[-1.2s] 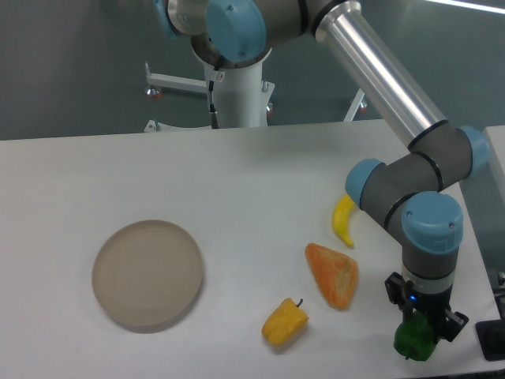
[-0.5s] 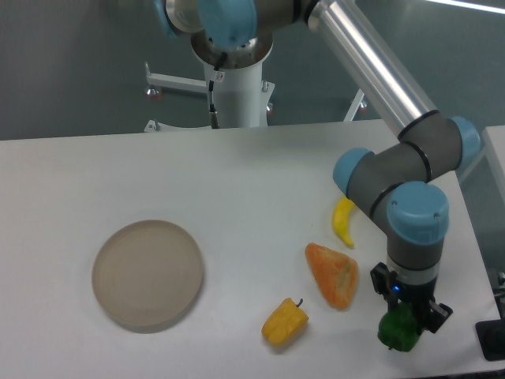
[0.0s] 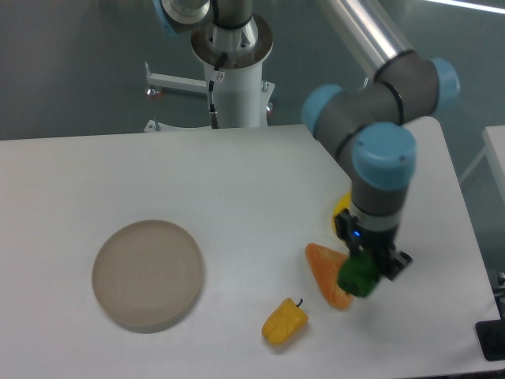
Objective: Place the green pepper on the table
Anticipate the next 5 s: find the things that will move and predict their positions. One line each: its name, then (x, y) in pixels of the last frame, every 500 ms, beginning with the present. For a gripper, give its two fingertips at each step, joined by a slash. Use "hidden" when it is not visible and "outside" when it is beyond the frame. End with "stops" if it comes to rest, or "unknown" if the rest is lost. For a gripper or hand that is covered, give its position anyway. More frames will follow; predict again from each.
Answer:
green pepper: (360, 273) (294, 226) (275, 214) (257, 205) (245, 202) (240, 201) (240, 202) (241, 202) stops
gripper: (377, 274)/(362, 262) (310, 222)/(297, 211) (286, 216)/(272, 207) (269, 203)/(256, 194) (255, 201)/(245, 190) (250, 202)/(240, 191) (249, 203)/(238, 190) (252, 207)/(235, 187) (261, 211)/(236, 183) (324, 216)/(293, 190) (400, 224)/(367, 196)

